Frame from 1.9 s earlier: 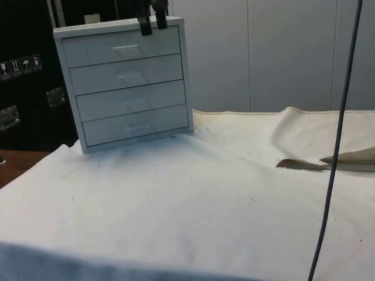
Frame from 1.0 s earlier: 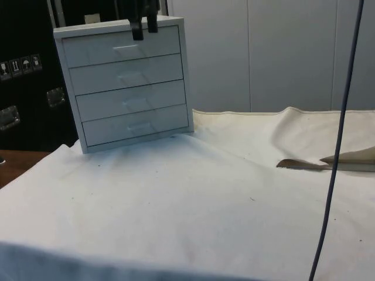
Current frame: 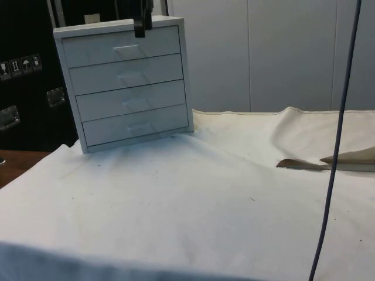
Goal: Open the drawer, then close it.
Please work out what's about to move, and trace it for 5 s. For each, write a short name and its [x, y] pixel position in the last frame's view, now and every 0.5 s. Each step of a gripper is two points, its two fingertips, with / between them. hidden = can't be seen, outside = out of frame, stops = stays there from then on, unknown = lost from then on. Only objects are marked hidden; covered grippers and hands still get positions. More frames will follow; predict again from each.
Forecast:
black robot gripper: [140, 36]/[148, 29] [134, 40]/[141, 31] [130, 43]/[135, 33] [131, 45]/[134, 35] [130, 47]/[131, 37] [130, 49]/[130, 38] [128, 56]/[126, 44] [128, 60]/[127, 47] [132, 62]/[128, 49] [132, 68]/[128, 53] [130, 63]/[127, 53]

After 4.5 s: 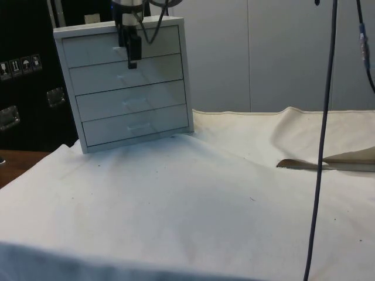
light gray drawer with handle: [122, 46] [122, 46] [122, 47] [123, 47] [124, 49] [126, 52] [129, 53] [132, 55] [131, 63] stops
black robot gripper: [132, 68]/[128, 53] [130, 63]/[127, 53] [127, 58]/[126, 52] [127, 57]/[126, 52] [129, 60]/[128, 55] [130, 63]/[129, 59] [135, 65]/[134, 61] [139, 68]/[138, 64] [140, 73]/[139, 68] [142, 81]/[139, 67] [141, 102]/[137, 83]

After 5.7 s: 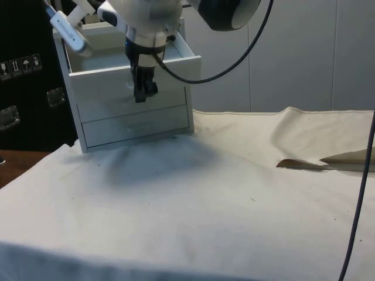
light gray drawer with handle: [131, 66] [131, 66] [131, 62] [130, 59] [130, 56] [129, 52] [127, 50] [125, 48] stops
black robot gripper: [140, 101]/[139, 94] [145, 88]/[144, 84] [145, 78]/[144, 74] [145, 67]/[144, 63] [144, 59]/[144, 55] [143, 54]/[142, 50] [141, 51]/[140, 48] [138, 48]/[137, 45] [136, 46]/[135, 43] [134, 45]/[133, 42] [133, 41]/[132, 39]

